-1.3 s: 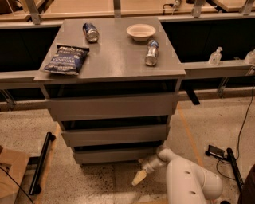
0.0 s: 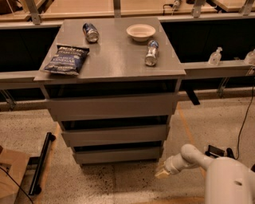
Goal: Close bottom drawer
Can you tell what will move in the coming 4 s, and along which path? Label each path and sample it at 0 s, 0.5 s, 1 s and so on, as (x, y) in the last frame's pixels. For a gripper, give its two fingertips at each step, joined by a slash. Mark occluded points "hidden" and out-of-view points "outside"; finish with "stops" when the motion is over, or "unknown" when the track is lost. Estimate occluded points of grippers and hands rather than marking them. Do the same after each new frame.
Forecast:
white robot gripper with yellow fingers: (156, 176)/(157, 169) (162, 169)/(164, 163) (169, 162)/(170, 158) (177, 154)/(178, 149) (188, 148)/(190, 142) (190, 147)/(191, 141) (192, 141)/(193, 135) (201, 114)/(202, 108) (212, 78)/(212, 71)

